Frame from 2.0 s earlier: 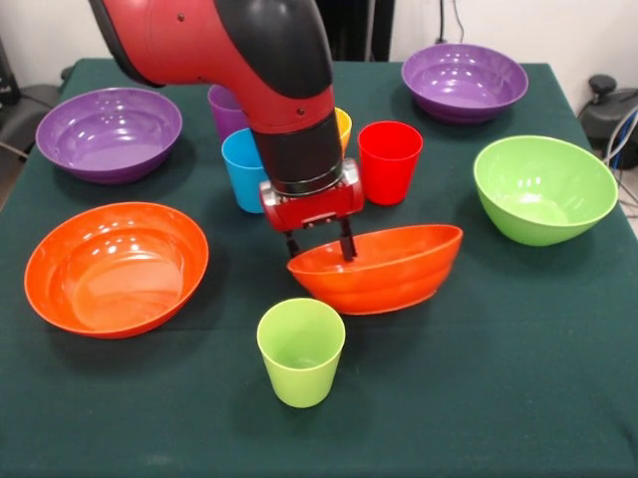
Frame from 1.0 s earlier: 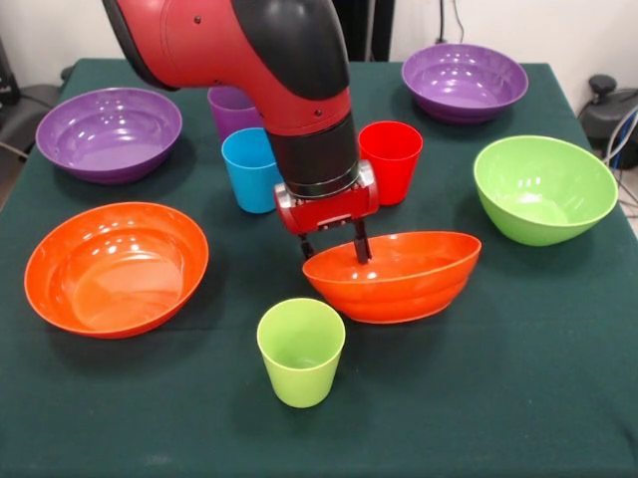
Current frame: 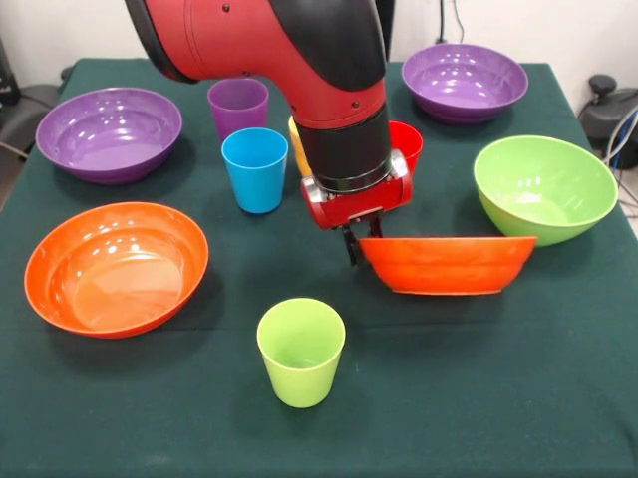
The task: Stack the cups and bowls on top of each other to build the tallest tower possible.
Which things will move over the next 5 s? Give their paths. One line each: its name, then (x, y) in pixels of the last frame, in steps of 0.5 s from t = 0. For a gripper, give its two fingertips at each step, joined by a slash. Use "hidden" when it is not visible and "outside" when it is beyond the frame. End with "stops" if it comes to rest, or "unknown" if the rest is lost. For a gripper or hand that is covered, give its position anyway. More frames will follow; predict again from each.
orange bowl: (447, 264) (452, 264) (464, 266) (474, 249) (430, 267) (406, 271) (404, 267) (400, 255) (396, 242) (394, 236) (388, 241)
red robot gripper: (357, 264)/(379, 253) (359, 265)/(382, 253) (374, 254)/(394, 243) (382, 245)/(401, 235) (338, 254)/(358, 244) (315, 258)/(334, 248) (315, 247)/(334, 238) (314, 230)/(332, 222) (311, 219)/(329, 211) (310, 213)/(329, 204) (309, 206)/(337, 196)

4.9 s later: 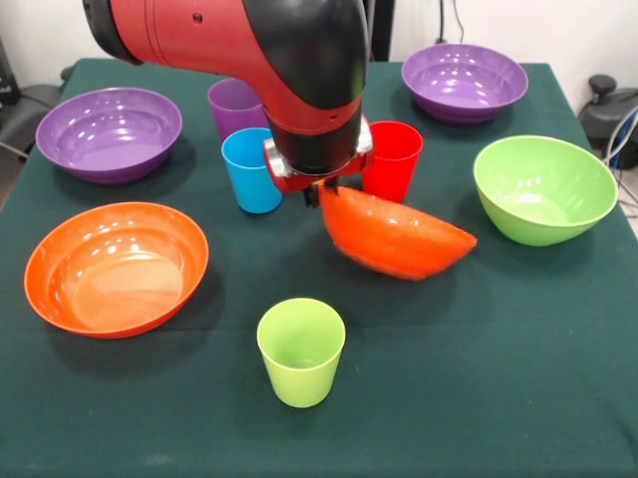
orange bowl: (395, 234) (359, 270) (368, 269) (373, 268) (373, 271) (375, 280) stops
red robot gripper: (311, 206)/(334, 197) (302, 204)/(349, 192) (305, 207)/(351, 193) (307, 214)/(353, 199) (305, 228)/(352, 211) (301, 233)/(349, 216) (298, 216)/(346, 202) (277, 186)/(328, 174) (252, 227)/(309, 221) (232, 272)/(292, 273) (217, 282)/(277, 286)

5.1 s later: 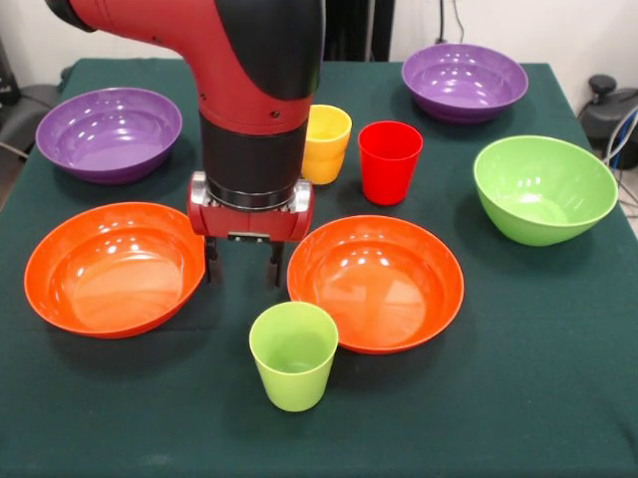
orange bowl: (375, 284) (375, 284) (384, 283) (386, 283) stops
red robot gripper: (214, 283)/(274, 287) (221, 286)/(277, 290) (236, 283)/(289, 285) (238, 280)/(292, 282) (238, 281)/(294, 283) (237, 280)/(293, 283) (240, 273)/(299, 276) (245, 271)/(305, 274) (251, 274)/(310, 276) (259, 278)/(316, 279) (273, 284)/(328, 285)

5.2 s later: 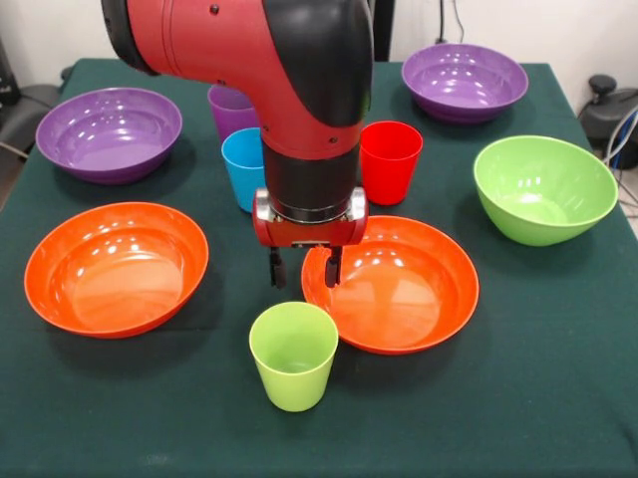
orange bowl: (390, 285) (387, 285) (385, 285) (386, 282) (386, 281) (389, 273) (397, 255) (413, 240) (435, 239) (450, 242) (455, 241)
red robot gripper: (278, 287)/(332, 287) (285, 287)/(332, 287) (291, 287)/(327, 287) (295, 286)/(323, 286) (296, 284)/(323, 284) (300, 271)/(327, 271) (311, 252)/(335, 252) (330, 239)/(351, 237) (353, 238)/(373, 234) (367, 240)/(387, 236) (367, 236)/(387, 233)

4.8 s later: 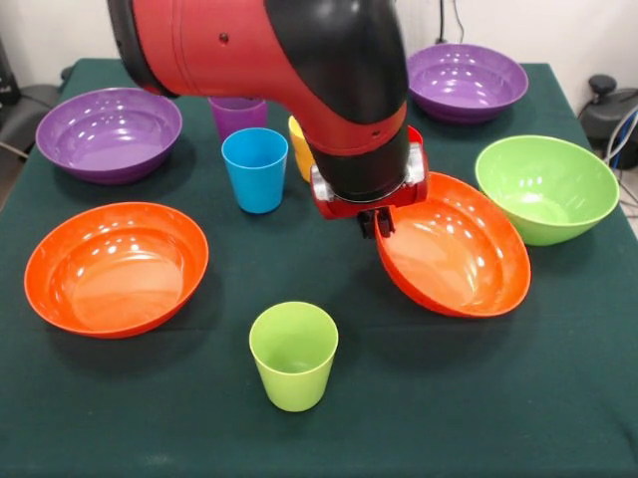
orange bowl: (453, 244) (459, 236) (487, 265) (503, 273) (497, 278) (469, 299) (492, 310) (544, 280) (542, 270) (527, 276) (534, 279)
red robot gripper: (369, 238)/(388, 235) (365, 233)/(387, 229) (385, 267)/(410, 261) (398, 278)/(424, 272) (393, 283)/(418, 277) (368, 295)/(392, 291) (385, 305)/(410, 298) (434, 287)/(460, 277) (423, 279)/(453, 270) (405, 283)/(436, 274) (411, 293)/(440, 284)

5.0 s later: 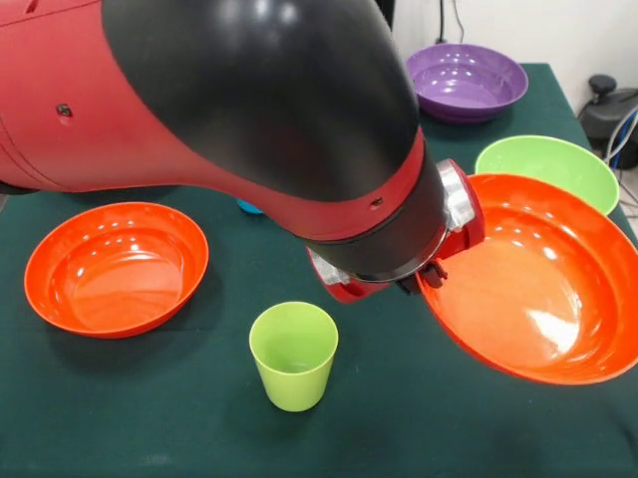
orange bowl: (534, 279) (534, 280) (526, 288) (500, 294) (478, 288) (454, 279) (411, 268) (405, 246) (406, 214) (406, 205) (405, 204)
red robot gripper: (411, 293)/(440, 284) (413, 307)/(441, 295) (402, 322)/(431, 307) (374, 330)/(405, 312) (348, 325)/(382, 305) (322, 318)/(356, 296) (282, 313)/(316, 291) (285, 296)/(315, 276) (293, 266)/(318, 248) (295, 261)/(320, 244) (294, 261)/(319, 244)

